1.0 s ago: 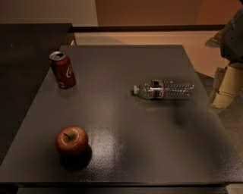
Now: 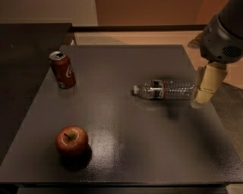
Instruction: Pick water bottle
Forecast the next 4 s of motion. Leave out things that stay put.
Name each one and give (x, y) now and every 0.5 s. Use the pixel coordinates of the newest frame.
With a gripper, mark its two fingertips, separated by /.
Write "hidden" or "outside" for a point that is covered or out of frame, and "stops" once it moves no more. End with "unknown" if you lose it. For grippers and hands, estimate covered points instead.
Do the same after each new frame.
clear plastic water bottle: (166, 90) (166, 90) (166, 90) (166, 90) (166, 90) (165, 88) (164, 83) (163, 70) (160, 56)
robot gripper: (196, 106)/(189, 45) (182, 104)/(174, 48) (172, 103)/(162, 54) (170, 106)/(159, 63) (168, 108)/(158, 72) (164, 100)/(159, 79) (162, 94)/(159, 75) (162, 80)/(158, 60) (159, 67)/(154, 46)

